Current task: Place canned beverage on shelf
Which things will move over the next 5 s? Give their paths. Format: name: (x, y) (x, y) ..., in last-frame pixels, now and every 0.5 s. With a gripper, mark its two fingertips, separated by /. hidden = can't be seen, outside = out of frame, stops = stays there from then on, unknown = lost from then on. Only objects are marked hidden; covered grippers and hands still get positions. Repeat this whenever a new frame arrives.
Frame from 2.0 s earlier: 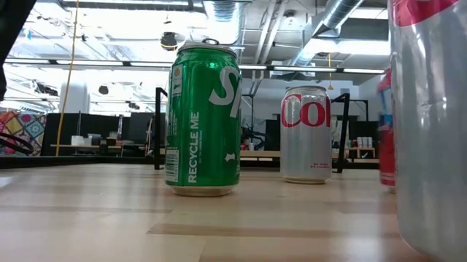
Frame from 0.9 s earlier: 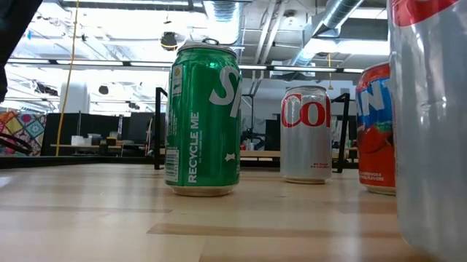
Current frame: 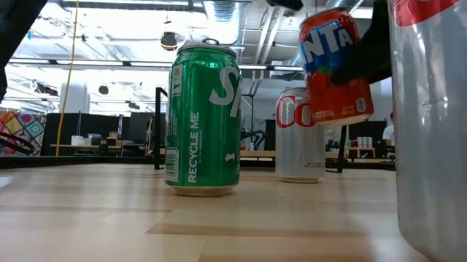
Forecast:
red Fanta can: (336, 67) (323, 69) (311, 63) (306, 57) (305, 53) (300, 47) (294, 41) (264, 44) (255, 65) (245, 86) (239, 98)
silver Diet Coke can: (301, 135) (292, 136) (283, 136) (279, 137) (279, 137) (277, 137) stops
robot's left gripper: (295, 2)/outside (309, 2)/outside (306, 7)/outside (305, 28)/(280, 21) (306, 28)/(288, 23) (304, 30)/(288, 25) (294, 22)/(285, 13) (266, 25)/(260, 21) (243, 53)/(240, 49) (242, 81)/(237, 78) (236, 92)/(231, 89)
robot's right gripper: (335, 78)/(345, 82) (321, 79)/(333, 83) (309, 73)/(320, 75) (305, 62)/(316, 65) (305, 60)/(315, 63) (302, 63)/(316, 68) (308, 58)/(327, 70) (325, 58)/(346, 73) (330, 79)/(353, 95) (334, 83)/(358, 97) (336, 85)/(360, 99)

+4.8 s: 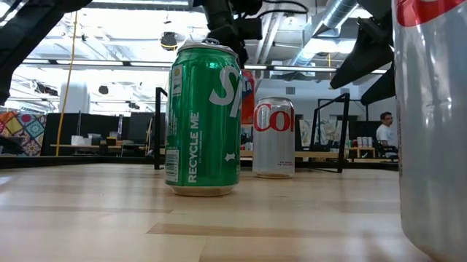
robot's left gripper: (243, 83)/(239, 80) (230, 98)/(227, 97) (225, 100)/(227, 99) (223, 101)/(229, 100) (225, 106)/(232, 103) (223, 104)/(229, 102) (222, 105)/(229, 102) (220, 101)/(226, 100) (219, 85)/(225, 83) (219, 46)/(224, 38) (234, 0)/outside

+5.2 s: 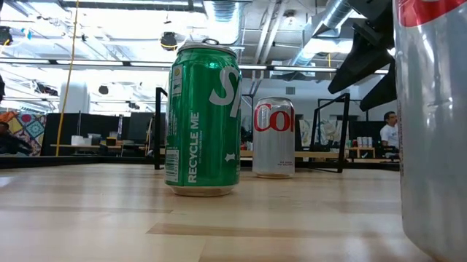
robot's left gripper: outside (222, 35)/(205, 20) (231, 41)/(216, 21) (229, 46)/(215, 21) (214, 50)/(199, 27) (205, 39)/(188, 23) (183, 41)/(171, 25) (191, 43)/(189, 26) (217, 60)/(223, 30) (205, 46)/(213, 20) (195, 40)/(204, 16)
robot's right gripper: (332, 89)/(357, 104) (332, 90)/(357, 103) (335, 92)/(361, 103) (333, 95)/(359, 104) (325, 96)/(349, 98) (275, 70)/(289, 78) (230, 68)/(244, 85) (240, 59)/(251, 72) (251, 61)/(258, 68) (224, 65)/(231, 73) (210, 85)/(222, 90)

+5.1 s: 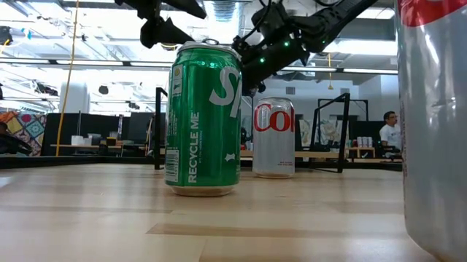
red Fanta can: hidden hidden hidden hidden hidden hidden hidden hidden hidden (407, 134) (347, 126)
robot's left gripper: (195, 41)/(203, 17) (194, 41)/(203, 18) (193, 43)/(202, 19) (194, 49)/(204, 25) (206, 51)/(218, 26) (209, 54)/(221, 31) (213, 57)/(225, 33) stops
robot's right gripper: (213, 90)/(224, 93) (222, 100)/(235, 101) (226, 89)/(237, 92) (279, 40)/(281, 54) (386, 51)/(389, 66) outside outside (466, 98)/outside (446, 117)/(453, 129) (401, 114)/(404, 128) (340, 107)/(345, 119)

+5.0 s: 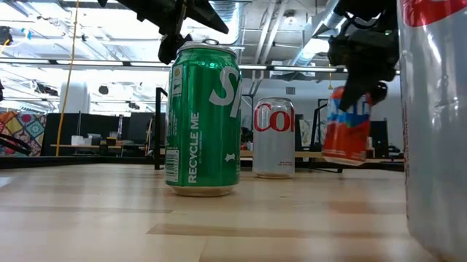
red Fanta can: (347, 126) (337, 138) (333, 138) (333, 138) (333, 138) (333, 138) (333, 138) (333, 138) (333, 138) (333, 138) (340, 113)
robot's left gripper: (214, 56)/(225, 31) (216, 54)/(226, 28) (222, 44)/(230, 18) (238, 26)/(243, 0) (302, 27)/(311, 3) (338, 56)/(351, 34) (330, 81)/(341, 74) (330, 99)/(343, 90) (325, 102)/(338, 95) (326, 107)/(338, 101) (335, 82)/(348, 72)
robot's right gripper: (340, 107)/(345, 119) (325, 120)/(327, 134) (301, 56)/(302, 78) outside outside outside outside outside stops

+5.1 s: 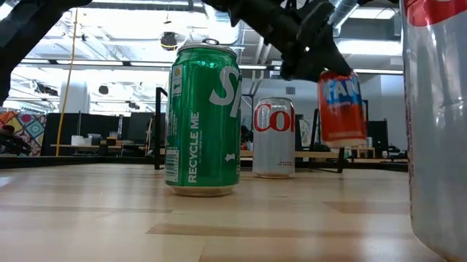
red Fanta can: (341, 108) (299, 68) (257, 62) (240, 51) (234, 60) (228, 91) hidden hidden hidden hidden hidden
robot's left gripper: (332, 77)/(344, 67) (288, 25)/(293, 14) (253, 38)/(252, 29) (246, 24)/(244, 11) (232, 27)/(233, 15) (232, 65)/(231, 58) (225, 83)/(225, 79) (229, 95)/(228, 92) (227, 95)/(224, 93) stops
robot's right gripper: outside outside outside/(357, 1) outside/(353, 5) outside/(342, 11) outside/(333, 19) outside/(330, 22) outside/(331, 23) stops

